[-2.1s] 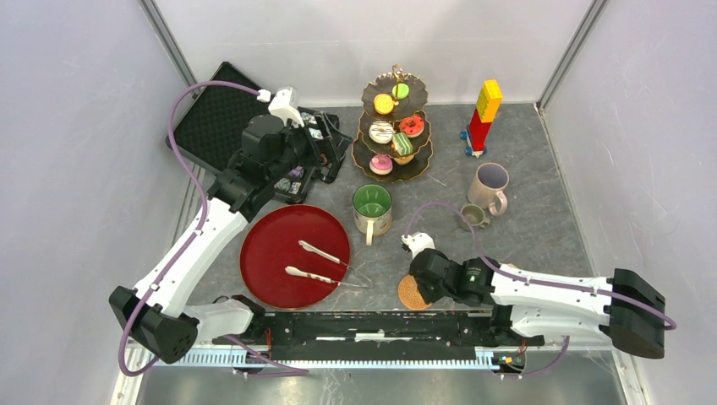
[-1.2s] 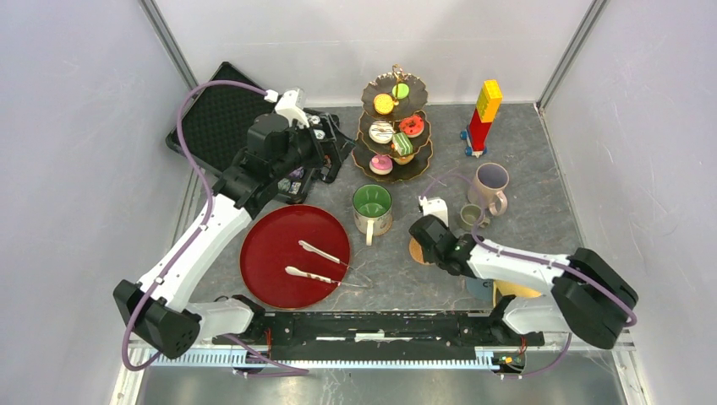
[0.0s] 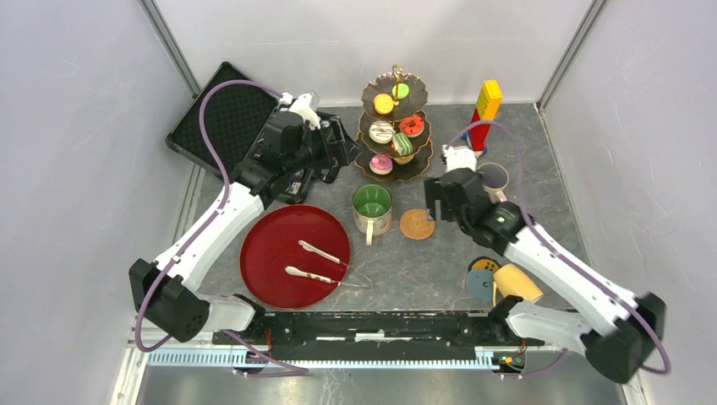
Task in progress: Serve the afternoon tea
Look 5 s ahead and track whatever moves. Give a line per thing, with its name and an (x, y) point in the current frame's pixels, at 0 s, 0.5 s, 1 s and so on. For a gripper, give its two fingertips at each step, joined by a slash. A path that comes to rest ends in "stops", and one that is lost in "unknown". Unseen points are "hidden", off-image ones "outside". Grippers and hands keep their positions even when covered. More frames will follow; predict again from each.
pink mug: (488, 187) (488, 187) (488, 187) (490, 183) (492, 180) (484, 175) (432, 190) (419, 205) (416, 210) stops
robot's right gripper: (431, 203)/(462, 198) (489, 238)/(523, 252) (488, 208)/(523, 217) (490, 198)/(510, 201) (498, 195)/(502, 196) (485, 181)/(490, 181) (432, 206)/(437, 204) (423, 222)/(428, 220) (420, 225)/(425, 223) (415, 225)/(441, 219) (467, 237)/(502, 244)

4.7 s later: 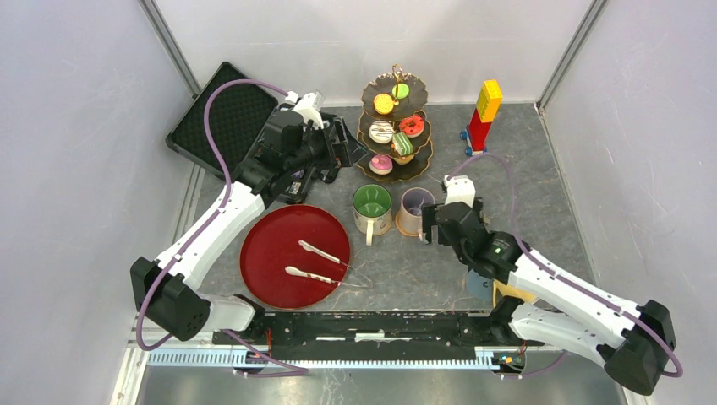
yellow mug: (515, 284) (515, 284) (515, 284) (508, 281) (493, 276) (484, 274) (483, 273) (479, 269) (478, 256) (506, 255) (526, 256)
orange smiley coaster with black rim: hidden (484, 270) (484, 270) (479, 269) (468, 267) (458, 267) (457, 267) (455, 267) stops
round blue coaster: (482, 284) (482, 284) (482, 284) (477, 283) (468, 281) (459, 282) stops
robot's right gripper: (427, 224)/(459, 220) (499, 239)/(530, 257) (534, 248)/(556, 279) (516, 264)/(537, 293) (482, 245)/(505, 266) (493, 238)/(523, 255) (484, 267)/(512, 289) (472, 256)/(495, 279) (478, 249)/(487, 257) (504, 248)/(504, 248) (515, 250)/(515, 250)

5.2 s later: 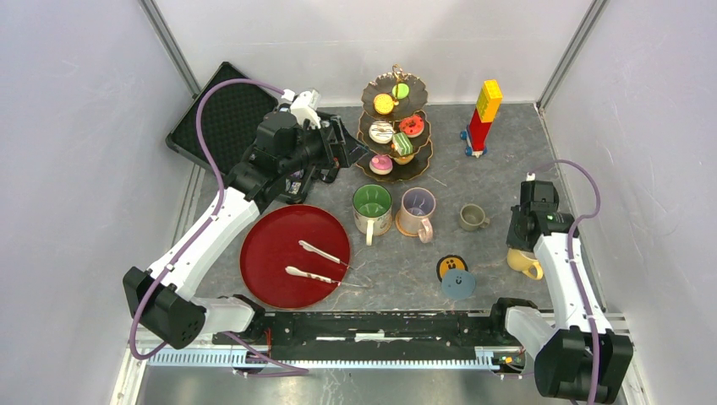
small grey-green cup: (474, 217) (474, 217) (474, 217) (478, 217) (504, 220) stops
orange smiley coaster with black rim: (451, 269) (451, 269) (451, 269) (451, 269) (451, 269) (451, 269) (451, 269) hidden (463, 263) (466, 257) (465, 257)
round blue coaster: (457, 283) (457, 283) (457, 283) (457, 283) (457, 283) (457, 283) (457, 283) (461, 282) (474, 278) (486, 276) (487, 277)
robot's right gripper: (513, 245)/(520, 247) (512, 198)/(536, 201) (456, 212)/(469, 210) (468, 216)/(471, 216) (486, 213)/(502, 215) (462, 216)/(489, 212) (437, 281)/(467, 270) (441, 286)/(471, 276) (461, 276)/(494, 276) (468, 266)/(498, 269) (452, 253)/(483, 253)

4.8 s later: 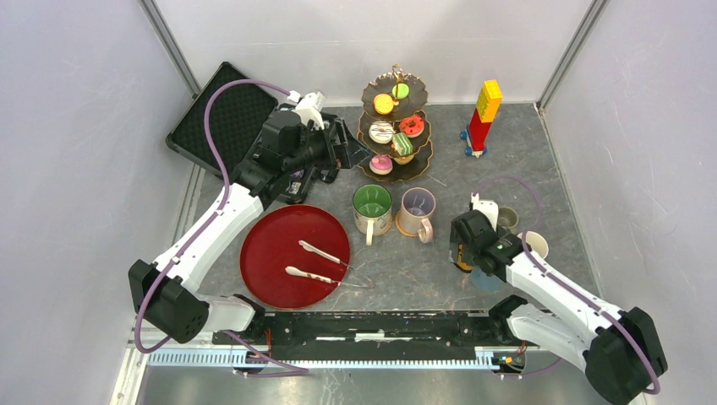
yellow mug: (527, 254) (527, 254) (527, 254) (527, 254) (527, 254) (527, 254) hidden hidden (468, 206) (465, 210) (462, 214)
orange smiley coaster with black rim: (466, 258) (464, 255) (461, 242) (457, 229) stops
robot's right gripper: (456, 253)/(486, 256) (450, 254)/(480, 253) (446, 238)/(472, 238) (441, 221)/(466, 221) (442, 209)/(471, 208) (498, 203)/(534, 209) (506, 245)/(514, 247) (523, 234)/(523, 234) (478, 189)/(478, 189) (453, 202)/(453, 202) (448, 208)/(448, 208)

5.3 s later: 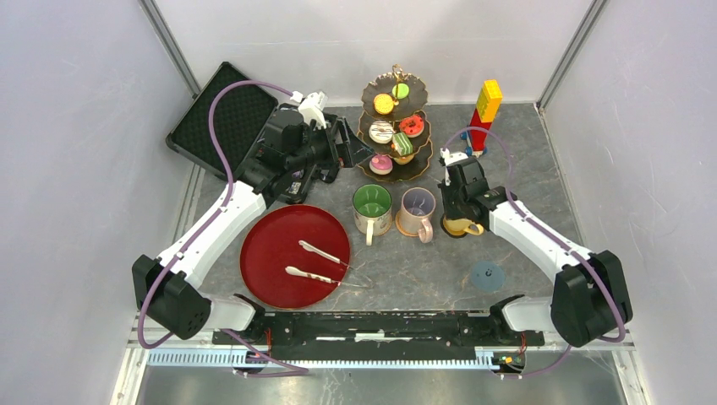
small grey-green cup: hidden hidden (505, 220) (505, 220) (505, 220) (524, 228) (533, 234) (533, 234) hidden (533, 234) (533, 234)
robot's right gripper: (448, 210)/(448, 210) (444, 206)/(456, 203) (495, 199)/(526, 202) (507, 221)/(526, 226) (507, 223)/(517, 227) (531, 234)/(535, 236) (540, 240)/(546, 243) (529, 217)/(553, 226) (487, 244)/(515, 251) (469, 282)/(496, 290) (469, 276)/(500, 284)

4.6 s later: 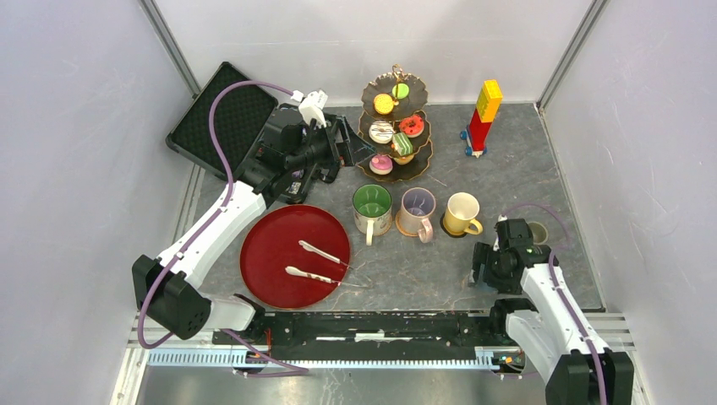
round blue coaster: (487, 277) (487, 274) (490, 257) (492, 249) (493, 246) hidden hidden (505, 234) (508, 230) (509, 226) (508, 223)
robot's right gripper: (469, 283)/(495, 290) (471, 273)/(501, 282) (472, 259)/(502, 268) (476, 241)/(502, 250) (478, 246)/(492, 252) (469, 247)/(475, 250) (477, 240)/(480, 242) (484, 233)/(494, 237) (496, 242)/(499, 243) (496, 231)/(502, 233) (507, 207)/(539, 217)

